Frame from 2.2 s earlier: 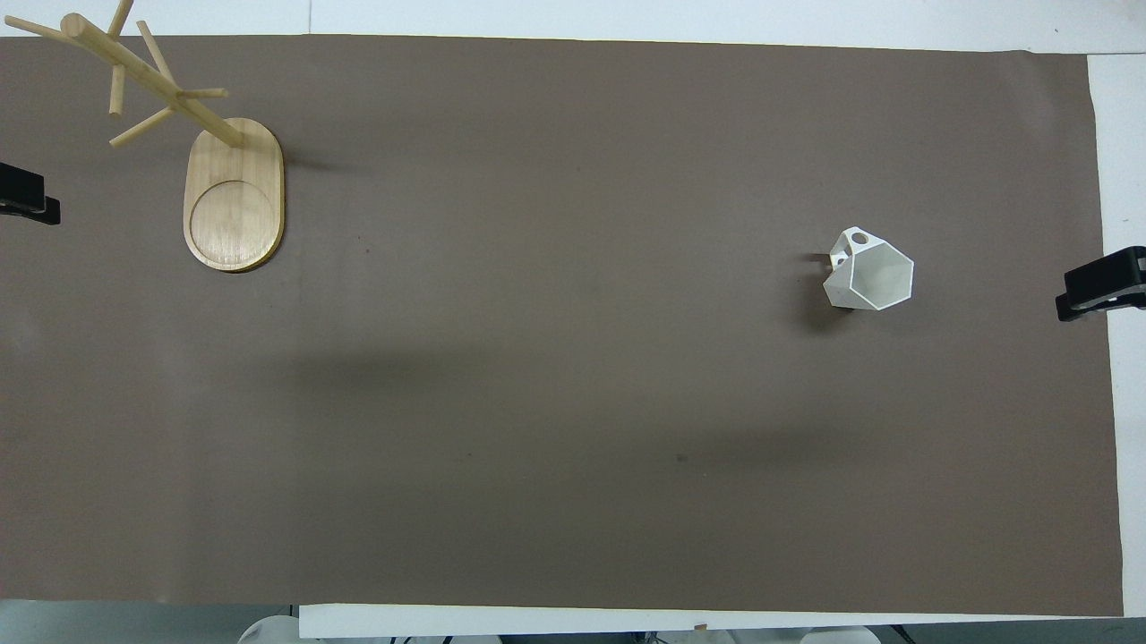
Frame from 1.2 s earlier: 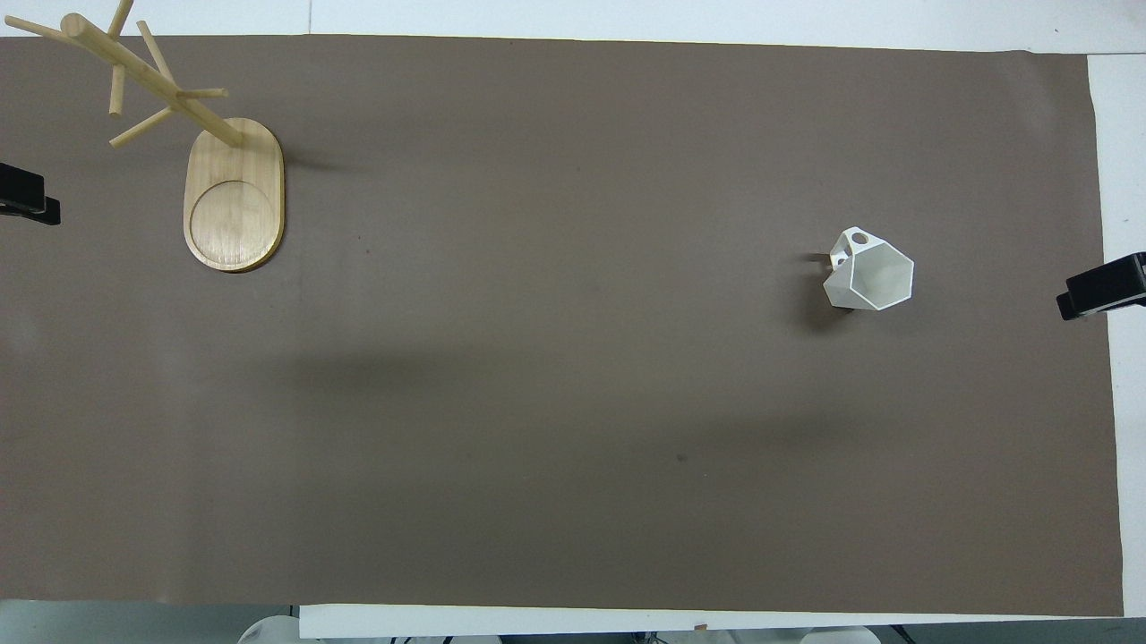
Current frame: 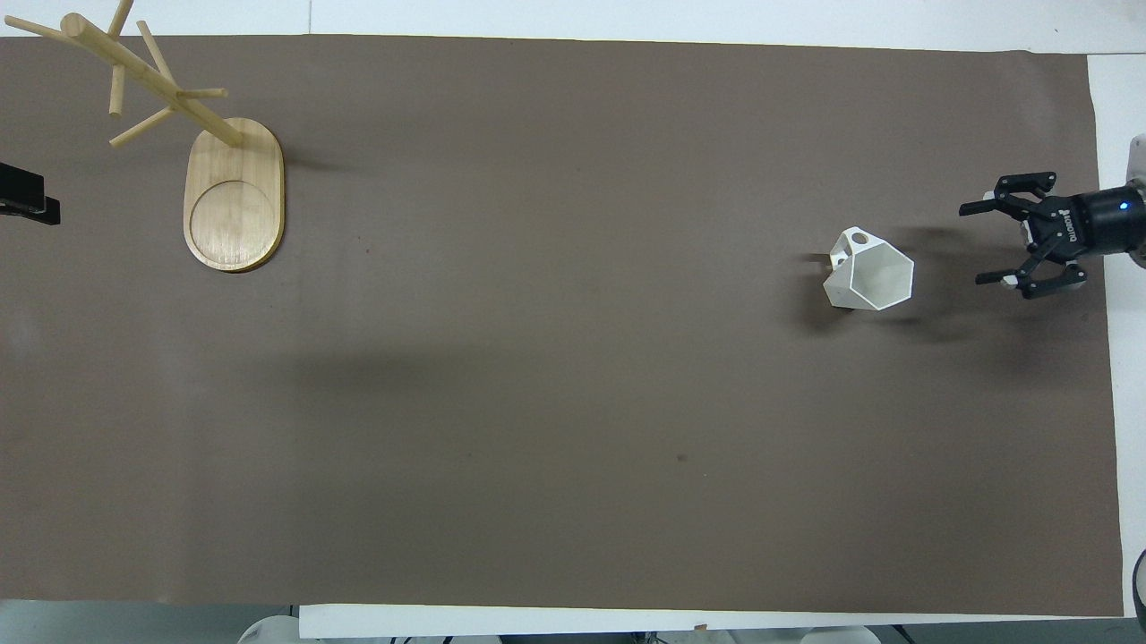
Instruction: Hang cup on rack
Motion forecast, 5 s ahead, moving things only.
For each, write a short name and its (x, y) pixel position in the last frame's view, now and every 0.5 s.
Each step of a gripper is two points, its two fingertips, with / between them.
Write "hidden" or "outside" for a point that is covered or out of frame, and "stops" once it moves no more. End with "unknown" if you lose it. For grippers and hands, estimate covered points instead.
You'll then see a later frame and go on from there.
white hexagonal cup: (870, 270) (870, 270) (870, 270) (870, 270) (866, 269) (864, 273) (851, 268) (754, 211) (609, 187) (510, 213) (492, 227)
robot's left gripper: (44, 212)/outside (44, 212)/outside (44, 212)/outside (44, 212)/outside (44, 212)/outside (44, 212)/outside (44, 212)/outside (59, 247)/outside (189, 242)/(87, 262) (371, 226)/(291, 271) (475, 230)/(414, 281)
robot's right gripper: (962, 209)/(978, 272) (906, 226)/(921, 289) (878, 244)/(890, 306) (855, 245)/(867, 306) (836, 252)/(849, 313) (830, 257)/(842, 318) (818, 261)/(828, 309) (731, 193)/(731, 244) (591, 171)/(577, 220) (488, 213)/(470, 261) (486, 216)/(467, 263)

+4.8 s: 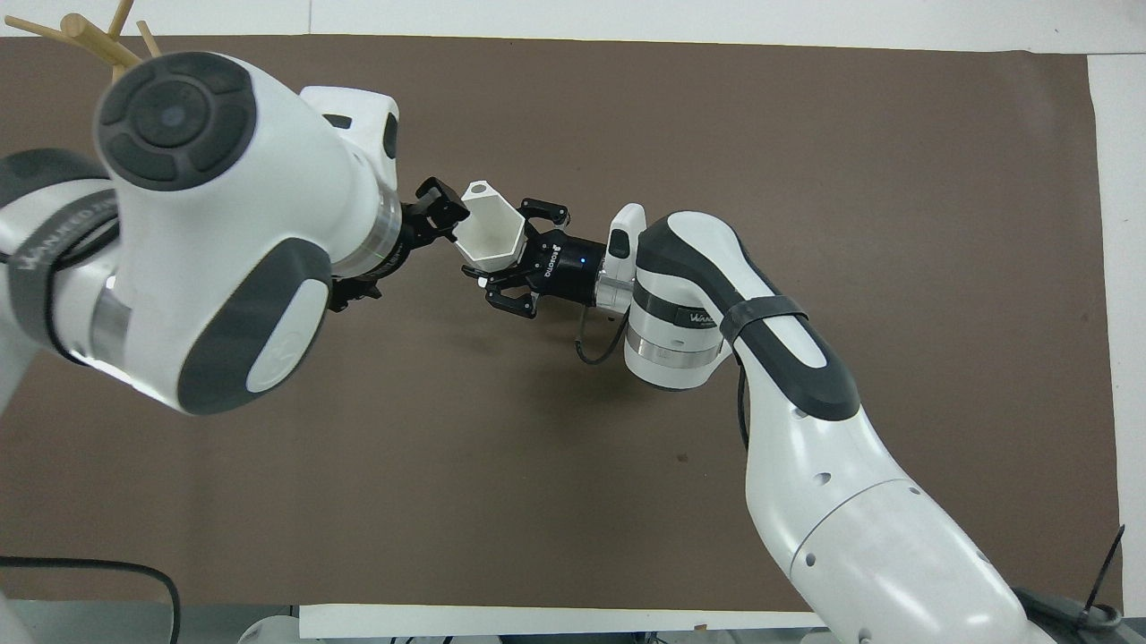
white hexagonal cup: (489, 227) (494, 227) (494, 227) (496, 223) (471, 153) (428, 97) (372, 148) (313, 114) (281, 105) (260, 109) (236, 117)
robot's left gripper: (447, 232)/(379, 285) (483, 220)/(428, 273) (472, 242)/(454, 259) (466, 246)/(463, 248) (452, 186)/(450, 189) (399, 131)/(398, 133) (352, 179)/(352, 181) (289, 148)/(288, 150) (265, 139)/(265, 141) (248, 137)/(248, 140) (227, 147)/(226, 150)
robot's right gripper: (484, 218)/(465, 266) (486, 216)/(467, 263) (489, 215)/(470, 262) (489, 214)/(470, 262) (564, 158)/(537, 220) (706, 154)/(693, 219) (866, 174)/(863, 236) (1050, 199)/(1014, 260) outside/(1068, 276) outside/(1099, 303) outside/(1088, 312)

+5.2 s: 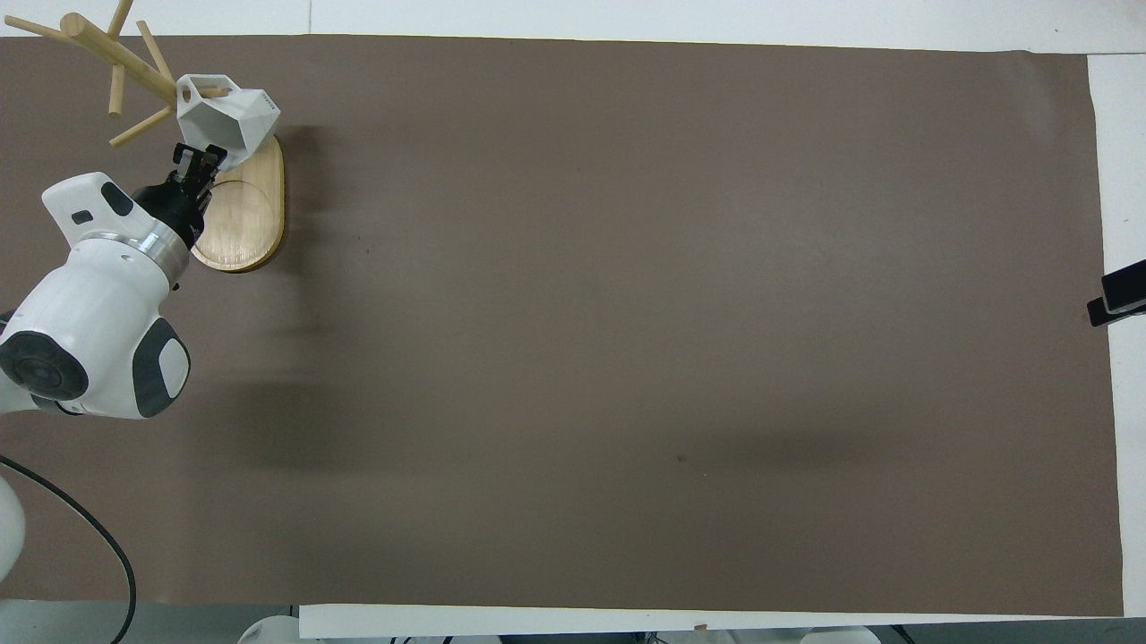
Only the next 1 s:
robot's left gripper: (213, 149)/(212, 153) (188, 135)/(179, 182) (123, 176)/(83, 245)

